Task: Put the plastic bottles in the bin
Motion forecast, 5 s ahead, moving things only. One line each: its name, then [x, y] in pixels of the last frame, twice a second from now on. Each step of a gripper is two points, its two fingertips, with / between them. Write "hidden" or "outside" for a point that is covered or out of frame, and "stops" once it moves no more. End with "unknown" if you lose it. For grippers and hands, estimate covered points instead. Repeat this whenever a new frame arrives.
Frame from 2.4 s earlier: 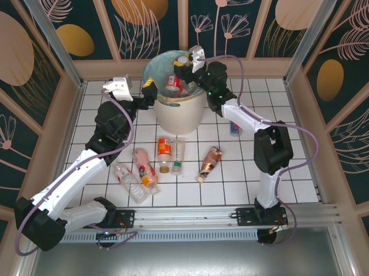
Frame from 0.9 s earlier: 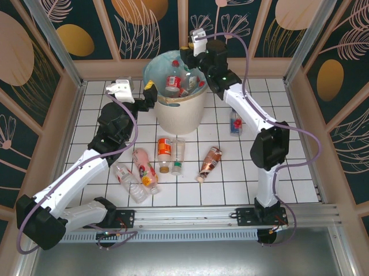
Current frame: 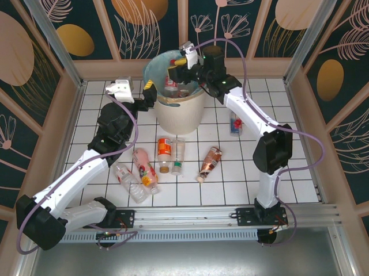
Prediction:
water bottle with blue cap: [236, 121] [236, 121] [236, 121] [236, 121] [236, 121] [236, 121] [236, 122] [237, 123] [237, 124] [238, 121] [236, 111]
robot's left gripper: [126, 80]/[149, 81] [126, 80]/[149, 81] [126, 81]/[150, 81] [156, 85]/[174, 96] [221, 123]/[230, 143] [224, 131]/[236, 145] [221, 131]/[235, 143] [217, 130]/[232, 142] [213, 129]/[228, 140] [206, 121]/[223, 132] [163, 106]/[187, 113]
robot's right gripper: [168, 70]/[175, 64] [166, 82]/[175, 75] [172, 81]/[180, 74] [230, 64]/[245, 67] [240, 93]/[254, 98] [235, 104]/[246, 108] [232, 107]/[242, 110] [232, 111]/[240, 114] [234, 111]/[239, 113] [235, 108]/[240, 109] [233, 89]/[239, 89]

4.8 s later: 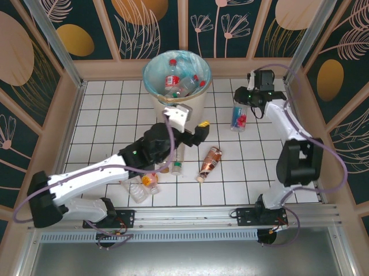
water bottle with blue cap: [239, 116] [230, 103] [191, 74] [157, 73] [161, 82] [163, 88] [160, 86] stops
robot's left gripper: [187, 111]/[207, 121] [131, 110]/[157, 110] [108, 120]/[133, 115] [114, 120]/[139, 116] [111, 120]/[137, 116] [111, 121]/[136, 116] [110, 122]/[135, 117] [125, 120]/[150, 118] [139, 120]/[164, 122] [183, 131]/[197, 151] [187, 167]/[184, 189]
robot's right gripper: [237, 96]/[242, 97] [230, 76]/[236, 77] [185, 31]/[193, 29] [141, 52]/[147, 49] [148, 61]/[152, 58] [152, 70]/[158, 66] [152, 58]/[157, 55] [154, 70]/[161, 67] [195, 105]/[205, 96] [208, 158]/[213, 143] [210, 181]/[209, 167]

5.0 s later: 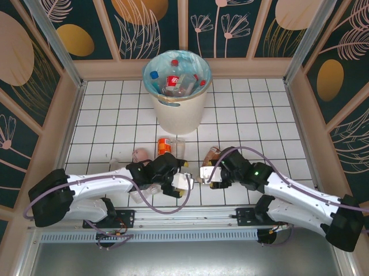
brown coffee bottle: [210, 163] [210, 163] [210, 163] [210, 163] [210, 163] [210, 163] [210, 162] [212, 163] [218, 170] [219, 170] [218, 162]
robot's left gripper: [187, 167]/[184, 189] [183, 165]/[180, 187] [179, 160]/[176, 182] [177, 159]/[174, 181] [176, 160]/[173, 182] [174, 159]/[172, 181] stops
robot's right gripper: [209, 181]/[209, 167] [205, 184]/[202, 169] [204, 186]/[199, 173] [202, 184]/[197, 172] [198, 180]/[193, 167] [197, 177]/[194, 166] [196, 179]/[193, 169] [197, 180]/[193, 169] [196, 180]/[194, 173] [196, 179]/[194, 173] [186, 159]/[186, 154]

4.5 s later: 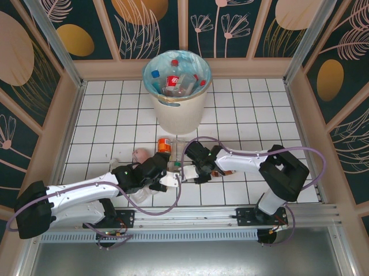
brown coffee bottle: [219, 170] [218, 162] [217, 154] [206, 117] [180, 79] [173, 81] [168, 84] [164, 87] stops
robot's left gripper: [170, 159]/[168, 180] [172, 158]/[170, 180] [176, 146]/[181, 169] [160, 109]/[181, 130] [110, 65]/[140, 69] [120, 87]/[146, 91] [119, 86]/[144, 90] [117, 87]/[143, 90] [108, 89]/[134, 90] stops
robot's right gripper: [196, 179]/[194, 173] [186, 160]/[186, 154] [192, 147]/[194, 141] [186, 111]/[189, 104] [171, 65]/[176, 58] [170, 60]/[174, 55] [164, 73]/[169, 67] [152, 63]/[157, 56] [147, 70]/[150, 67] [156, 70]/[159, 68] [179, 69]/[183, 67]

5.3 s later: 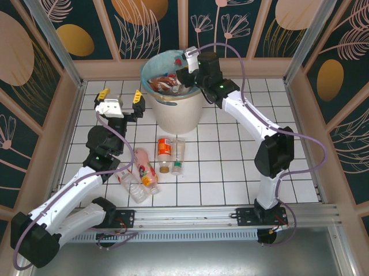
clear bottle with green label: [178, 155] [178, 155] [178, 155] [178, 155] [178, 155] [180, 154] [182, 153] [185, 153] [188, 153] [190, 120] [184, 69]
robot's left gripper: [110, 89]/[136, 90] [110, 89]/[136, 91] [110, 90]/[137, 91] [110, 86]/[136, 84] [124, 126]/[143, 125] [135, 137]/[153, 139] [136, 135]/[155, 138] [134, 131]/[153, 134] [131, 121]/[152, 123] [119, 108]/[141, 108] [120, 107]/[141, 107]
robot's right gripper: [178, 71]/[184, 69] [161, 81]/[167, 77] [158, 70]/[165, 65] [166, 119]/[174, 113] [172, 151]/[185, 147] [171, 159]/[185, 157] [176, 157]/[189, 156] [179, 157]/[192, 156] [186, 165]/[196, 163] [183, 138]/[192, 133] [176, 70]/[188, 67]

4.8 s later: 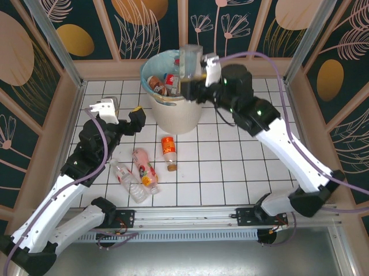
clear bottle with green label: [191, 70] [174, 69] [169, 74] [166, 80] [165, 82] stops
robot's left gripper: [118, 107]/[139, 107] [117, 109]/[138, 109] [115, 112]/[137, 112] [113, 114]/[134, 113] [111, 116]/[133, 115] [111, 118]/[133, 117] [112, 119]/[133, 118] [113, 123]/[135, 121] [127, 136]/[146, 133] [129, 147]/[147, 144] [129, 146]/[147, 143]
robot's right gripper: [181, 83]/[193, 79] [165, 78]/[175, 75] [159, 70]/[174, 66] [166, 72]/[183, 67] [157, 74]/[162, 72] [161, 75]/[165, 74] [162, 77]/[172, 74] [158, 118]/[169, 110] [168, 149]/[180, 144] [160, 157]/[173, 153] [163, 158]/[172, 156]

